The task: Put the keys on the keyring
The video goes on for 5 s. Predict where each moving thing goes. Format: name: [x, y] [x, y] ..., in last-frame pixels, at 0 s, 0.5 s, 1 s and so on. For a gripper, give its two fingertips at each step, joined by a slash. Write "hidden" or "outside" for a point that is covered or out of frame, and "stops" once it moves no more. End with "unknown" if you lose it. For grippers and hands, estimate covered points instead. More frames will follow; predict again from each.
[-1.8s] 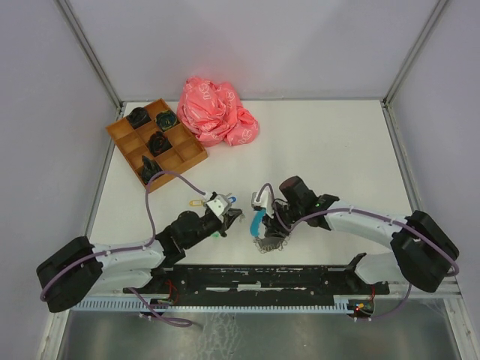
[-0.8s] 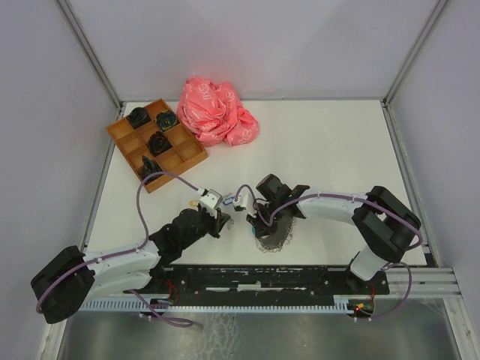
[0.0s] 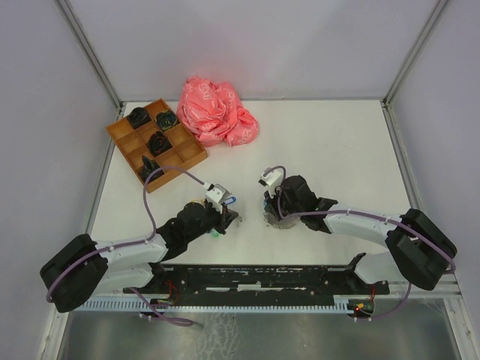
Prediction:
metal keyring disc with blue handle: [280, 213] [280, 212] [281, 209] [277, 203] [273, 207] stops
robot's left gripper: [237, 213]/[237, 213] [237, 209]/[237, 209] [237, 202]/[242, 204] [250, 193]/[254, 197] [261, 199]/[263, 205] [262, 198]/[263, 203] [264, 198]/[266, 202] [269, 205]/[270, 211] [268, 211]/[269, 219] [267, 206]/[268, 211] [267, 206]/[268, 211]
robot's right gripper: [266, 207]/[266, 207] [267, 205]/[267, 205] [269, 199]/[269, 199] [267, 193]/[267, 193] [268, 197]/[268, 197] [270, 204]/[270, 204] [270, 205]/[270, 205] [271, 202]/[271, 202] [272, 200]/[272, 200] [270, 203]/[270, 203] [270, 206]/[270, 206]

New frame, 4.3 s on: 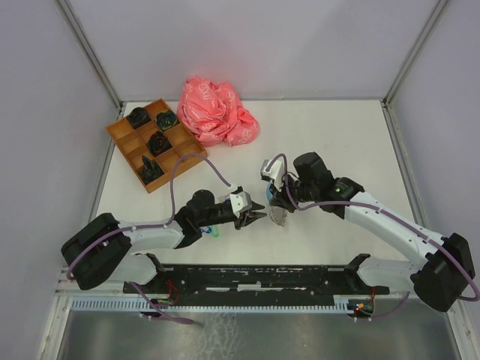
metal keyring disc with blue handle: [277, 207] [276, 209] [276, 210] [275, 210] [272, 211] [269, 213] [268, 214] [268, 214] [268, 214] [270, 217] [271, 218]
robot's right gripper: [271, 202]/[271, 202] [270, 206]/[270, 206] [269, 206]/[269, 206] [270, 203]/[272, 199] [275, 209]/[276, 205] [270, 206]/[271, 203] [270, 210]/[270, 207] [270, 209]/[270, 209] [272, 206]/[272, 206] [278, 212]/[278, 212] [277, 214]/[277, 214]

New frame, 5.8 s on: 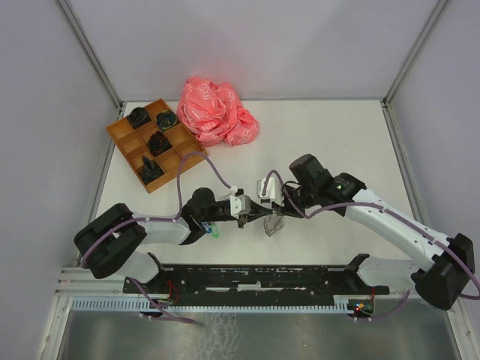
metal keyring disc with blue handle: [274, 218] [267, 217] [268, 217] [266, 216] [265, 215] [266, 214] [266, 213] [266, 211] stops
robot's left gripper: [273, 212]/[273, 212] [267, 210]/[267, 210] [267, 210]/[267, 210] [267, 210]/[267, 210] [268, 208]/[268, 208] [269, 206]/[269, 206] [268, 204]/[268, 204] [266, 204]/[268, 207] [258, 201]/[261, 207] [256, 202]/[259, 207] [263, 198]/[265, 201]
robot's right gripper: [277, 214]/[277, 211] [278, 215]/[279, 206] [270, 212]/[271, 205] [268, 210]/[268, 207] [269, 205]/[269, 205] [269, 203]/[270, 201] [268, 199]/[269, 198] stops

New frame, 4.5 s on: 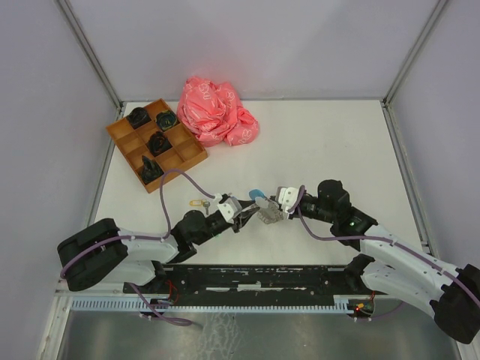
metal keyring disc with blue handle: [267, 208] [267, 209] [267, 210] [266, 211] [266, 213] [266, 216] [266, 217] [269, 217] stops
robot's left gripper: [256, 201]/[259, 207] [264, 198]/[265, 201] [265, 199]/[266, 199] [264, 202]/[264, 202] [265, 208]/[265, 208] [266, 210]/[266, 210] [267, 211]/[267, 211] [259, 208]/[261, 214] [239, 212]/[245, 217] [231, 211]/[237, 213] [236, 205]/[242, 206]
robot's right gripper: [271, 197]/[271, 197] [270, 198]/[270, 198] [269, 199]/[269, 199] [272, 203]/[273, 198] [272, 210]/[272, 203] [270, 211]/[270, 206] [269, 211]/[269, 210] [272, 208]/[272, 208] stops

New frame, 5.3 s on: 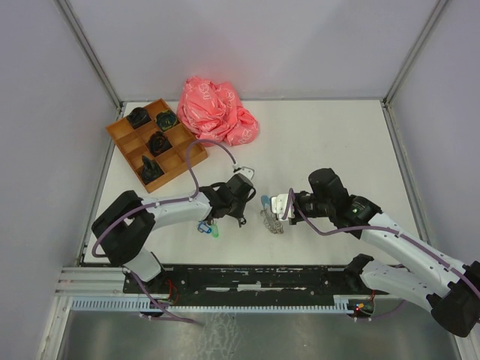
key with black tag: [241, 219] [241, 219] [236, 218] [240, 213] [255, 211] [262, 218] [265, 216] [267, 216] stops
robot's left gripper: [236, 208]/[241, 210] [238, 211]/[239, 211] [237, 208]/[237, 208] [242, 203]/[242, 203] [257, 206]/[257, 206] [262, 214]/[262, 214] [265, 214]/[265, 214] [268, 212]/[268, 212] stops

